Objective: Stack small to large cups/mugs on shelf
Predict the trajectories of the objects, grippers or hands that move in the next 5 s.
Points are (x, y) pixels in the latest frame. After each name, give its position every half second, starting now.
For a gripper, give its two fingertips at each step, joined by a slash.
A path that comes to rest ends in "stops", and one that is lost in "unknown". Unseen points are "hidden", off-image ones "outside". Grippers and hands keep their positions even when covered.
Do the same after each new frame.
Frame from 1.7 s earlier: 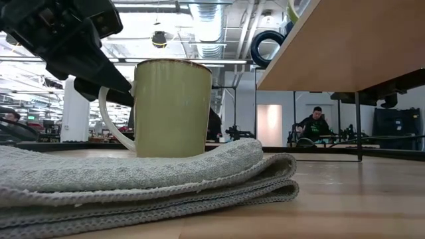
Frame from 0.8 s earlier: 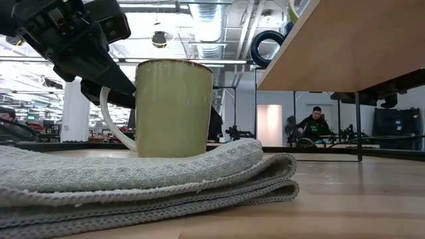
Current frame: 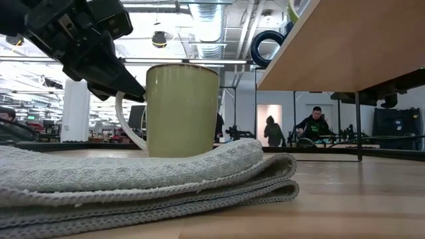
olive green mug with white handle: (177, 113) (179, 114) (181, 115) (186, 115) (196, 100) (202, 52) (205, 3) hidden hidden hidden hidden
robot's left gripper: (146, 99)/(144, 94) (150, 100)/(149, 97) (150, 99)/(150, 97) (155, 99)/(154, 97) (167, 76)/(166, 75) (176, 29)/(174, 26) outside outside outside outside outside

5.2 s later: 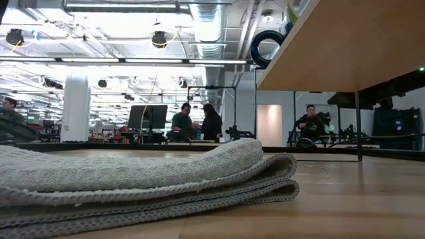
robot's left gripper: outside outside outside outside outside outside (107, 15)/(117, 19) (91, 39)/(102, 43) (98, 57)/(108, 62) (95, 60)/(104, 65) (141, 70)/(148, 70)
robot's right gripper: (331, 107)/(342, 112) (330, 108)/(341, 112) (330, 108)/(341, 112) (330, 108)/(341, 112) (331, 108)/(341, 112) (330, 95)/(340, 98) (336, 83)/(347, 85) (349, 84)/(363, 85) (351, 85)/(365, 85) (351, 86)/(365, 87) (351, 91)/(365, 91)

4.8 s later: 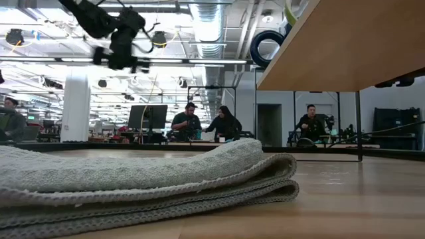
robot's left gripper: (114, 71)/(123, 73) (137, 95)/(144, 95) (132, 105)/(139, 104) (131, 100)/(138, 99) (130, 94)/(136, 92) (127, 86)/(133, 84) (121, 83)/(126, 80) (116, 79)/(120, 76) (102, 82)/(107, 79) stops
robot's right gripper: (350, 88)/(365, 89) (351, 93)/(365, 93) (351, 99)/(365, 98) (351, 99)/(366, 98) (351, 99)/(366, 99) (352, 104)/(366, 103) (352, 102)/(366, 102) (350, 100)/(365, 101) (351, 82)/(365, 84) (349, 79)/(363, 82) (348, 88)/(362, 89)

